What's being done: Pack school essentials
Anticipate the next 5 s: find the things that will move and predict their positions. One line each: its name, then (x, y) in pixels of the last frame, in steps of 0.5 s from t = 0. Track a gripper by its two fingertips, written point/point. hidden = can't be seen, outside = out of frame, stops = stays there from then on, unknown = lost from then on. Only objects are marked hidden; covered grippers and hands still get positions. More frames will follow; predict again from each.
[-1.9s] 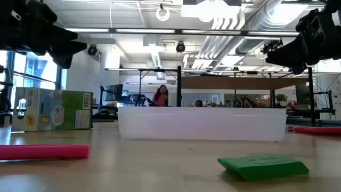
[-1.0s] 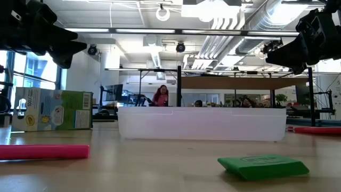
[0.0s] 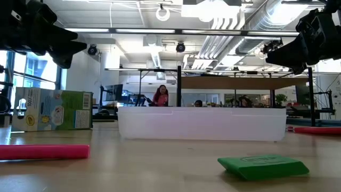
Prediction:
robot's left gripper: (86, 45)/(79, 37) (86, 45)/(79, 37) (86, 45)/(79, 37) (90, 44)/(90, 37) (88, 52)/(93, 49) (78, 80)/(85, 79) (67, 97)/(74, 98) (62, 110)/(69, 112) (63, 118)/(70, 121) (63, 121)/(68, 123) (66, 122)/(67, 122)

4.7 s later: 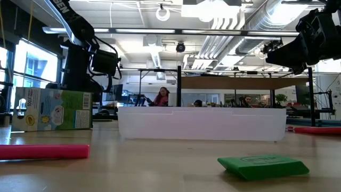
black pencil with orange eraser cap: hidden hidden hidden hidden (134, 68) (163, 45) (183, 57) (189, 82) (191, 87) hidden hidden
robot's left gripper: (64, 121)/(68, 123) (66, 122)/(66, 122) (69, 117)/(70, 118) (81, 104)/(82, 104) (112, 78)/(112, 77) (141, 53)/(141, 52) (154, 76)/(154, 75) (152, 101)/(152, 101) (151, 102)/(151, 102) (150, 104)/(149, 102) (150, 90)/(149, 87)

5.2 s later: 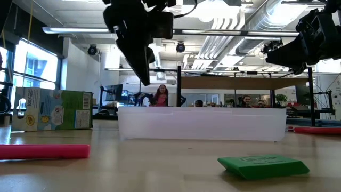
red-handled scissors: (311, 130) (311, 130) (311, 130) (311, 130) (311, 130) (311, 130) (311, 130) (311, 130) (311, 129) (300, 93) (237, 40)
robot's left gripper: (149, 83)/(147, 80) (131, 84)/(128, 81) (133, 86)/(131, 81) (135, 88)/(134, 83) (135, 88)/(134, 83) (135, 88)/(133, 83) (135, 88)/(133, 83) (135, 88)/(133, 83) (135, 88)/(133, 83) (135, 88)/(133, 83) (111, 98)/(109, 95)
robot's right gripper: (266, 57)/(265, 61) (266, 50)/(264, 54) (282, 42)/(277, 55) (301, 49)/(300, 61) (333, 91)/(331, 98) outside outside outside outside (313, 95)/(313, 95) (238, 33)/(238, 34)

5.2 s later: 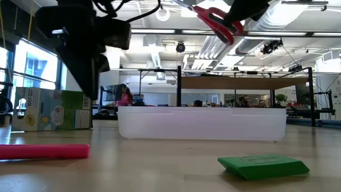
red-handled scissors: (211, 19) (213, 72) (212, 92) hidden hidden hidden hidden hidden hidden hidden hidden
robot's left gripper: (98, 101)/(95, 99) (81, 103)/(78, 102) (81, 103)/(79, 102) (82, 103)/(79, 102) (62, 98)/(55, 92) (13, 70)/outside outside outside outside outside outside
robot's right gripper: (225, 23)/(225, 24) (235, 80)/(234, 80) (240, 98)/(239, 98) (241, 96)/(237, 99) (231, 61)/(229, 66) (221, 42)/(221, 47) stops

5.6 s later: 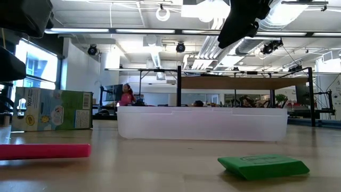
pink marker: (28, 151) (100, 74) (190, 49) (182, 81) (181, 93) hidden hidden hidden hidden hidden hidden
robot's left gripper: outside (98, 88)/(97, 87) (173, 61)/(173, 60) (163, 93)/(163, 93) (163, 101)/(163, 100) (161, 96)/(160, 93) (139, 87)/(136, 86) (104, 100)/(100, 99) (89, 83)/(84, 82) (85, 59)/(81, 56) (86, 57)/(81, 55)
robot's right gripper: (220, 42)/(220, 47) (220, 30)/(221, 36) (221, 16)/(223, 22) (222, 23)/(224, 28) (223, 25)/(226, 30) (226, 25)/(228, 30) (232, 6)/(231, 15) outside/(214, 2) outside outside/(210, 8) (252, 27)/(231, 52)

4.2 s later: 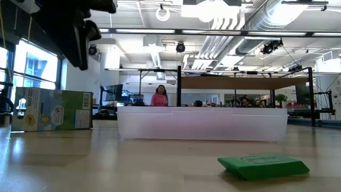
green eraser: (263, 166) (263, 166) (263, 166) (263, 166) (261, 165) (259, 164) (257, 162) (258, 162) (209, 105) (176, 80) (169, 95)
robot's left gripper: (89, 69)/(85, 67) (85, 57)/(81, 54) (86, 57)/(81, 55) (86, 57)/(82, 55) (87, 57)/(82, 54) (86, 57)/(81, 55) (86, 57)/(81, 55) (85, 57)/(80, 55) (70, 47)/(64, 43) (75, 28)/(71, 24) (83, 28)/(80, 24)
robot's right gripper: outside (230, 19)/(218, 35) (274, 32)/(235, 66) (287, 125)/(242, 125) (299, 176)/(250, 158) (301, 186)/(270, 172) outside (294, 180)/(281, 173) (222, 96)/(218, 95) (177, 84)/(177, 83) (171, 100)/(171, 101)

